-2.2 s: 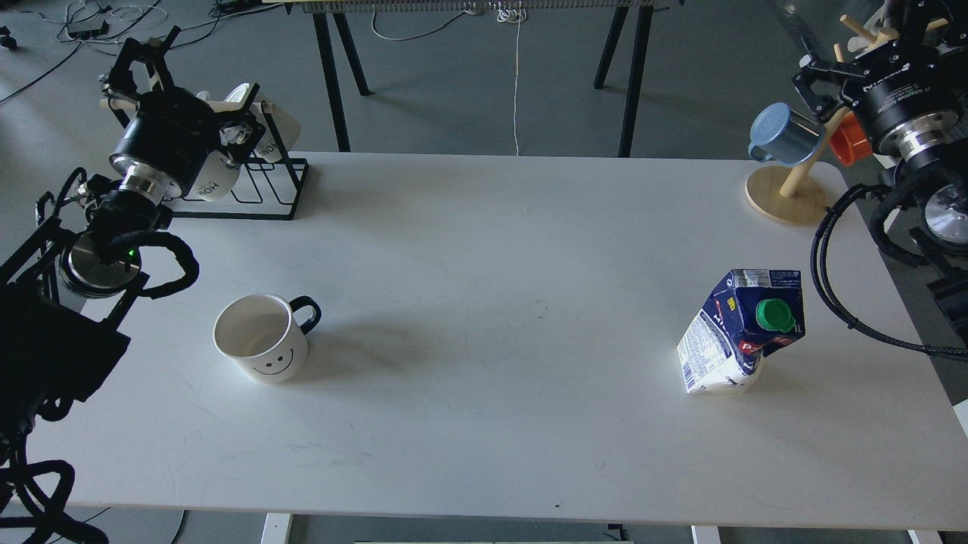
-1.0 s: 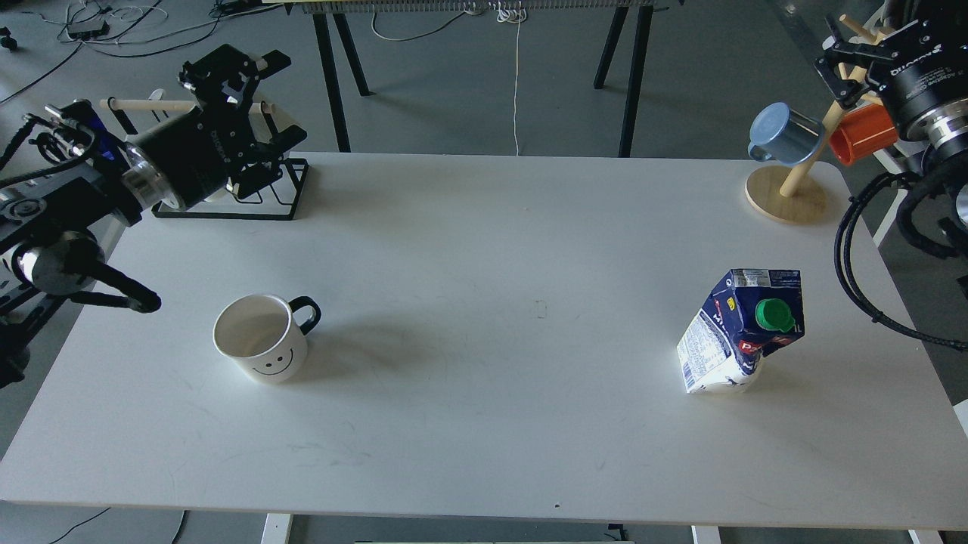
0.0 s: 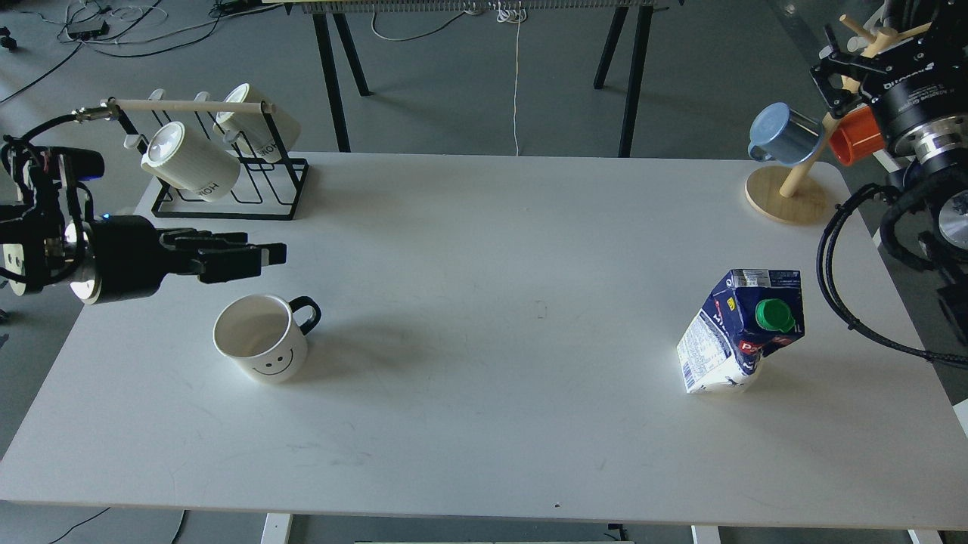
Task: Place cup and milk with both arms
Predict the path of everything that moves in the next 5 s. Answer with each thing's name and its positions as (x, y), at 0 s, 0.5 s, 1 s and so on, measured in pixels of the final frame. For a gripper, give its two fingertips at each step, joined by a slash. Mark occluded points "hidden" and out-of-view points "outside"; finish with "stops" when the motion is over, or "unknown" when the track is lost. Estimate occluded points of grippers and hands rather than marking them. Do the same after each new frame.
white smiley mug with black handle: (265, 337) (265, 337) (265, 337) (268, 334) (349, 310) (486, 312) (530, 355) stops
robot's left gripper: (268, 253)/(228, 243) (229, 288)/(184, 272) (241, 309)/(204, 295) (232, 316)/(229, 315) (296, 273)/(296, 273) (476, 293)/(476, 293) (507, 336)/(487, 314) (515, 272)/(469, 245) outside outside outside
robot's right gripper: outside/(825, 33) outside/(843, 24) outside/(852, 22) outside/(860, 27) outside/(883, 15) outside outside outside outside outside/(921, 70) outside/(889, 174)

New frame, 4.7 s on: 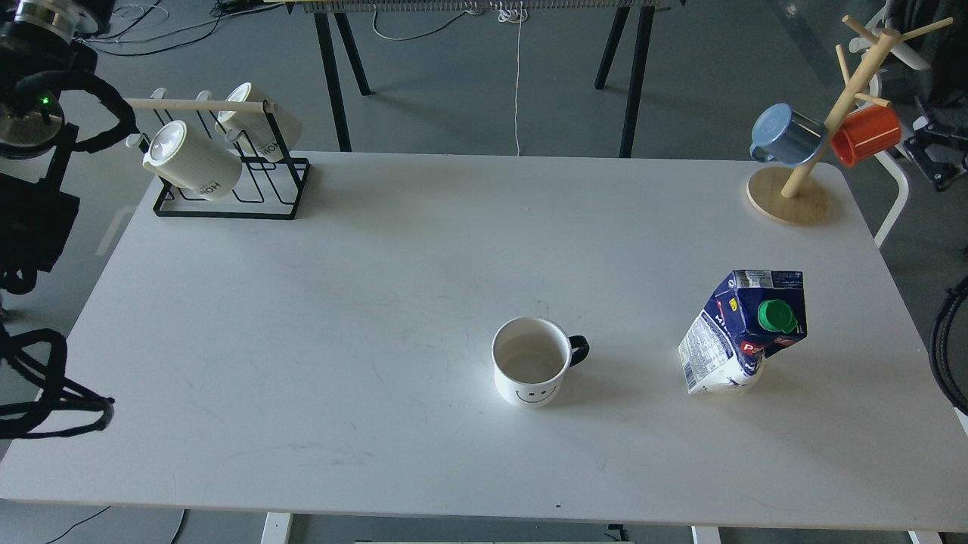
white smiley mug with black handle: (534, 361) (534, 361) (534, 361) (534, 361) (534, 361) (534, 361) (534, 361) (534, 361) (534, 361) (508, 370) (504, 372)
blue and white milk carton with green cap: (738, 331) (738, 331) (738, 330) (737, 326) (737, 321) (738, 318) (737, 320) (727, 322) (660, 324) (616, 334) (606, 337)
robot's right gripper: outside/(917, 100) outside/(897, 268) (894, 357)/(817, 380) (771, 386)/(704, 413) (757, 366)/(688, 390) (770, 342)/(699, 362) (775, 323)/(704, 343) (737, 314)/(703, 324) (668, 315)/(635, 325) (624, 331)/(590, 343) (630, 335)/(577, 354)

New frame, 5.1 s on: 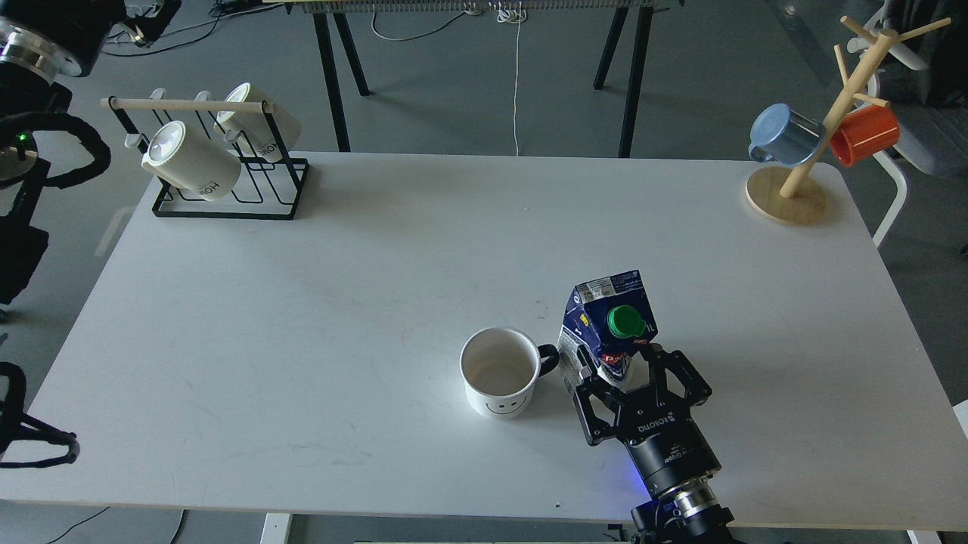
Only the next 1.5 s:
robot's left gripper: outside outside outside outside/(218, 12)
robot's right gripper: (635, 336)/(575, 357) (650, 366)/(583, 390) (820, 277)/(739, 314) outside/(864, 21)

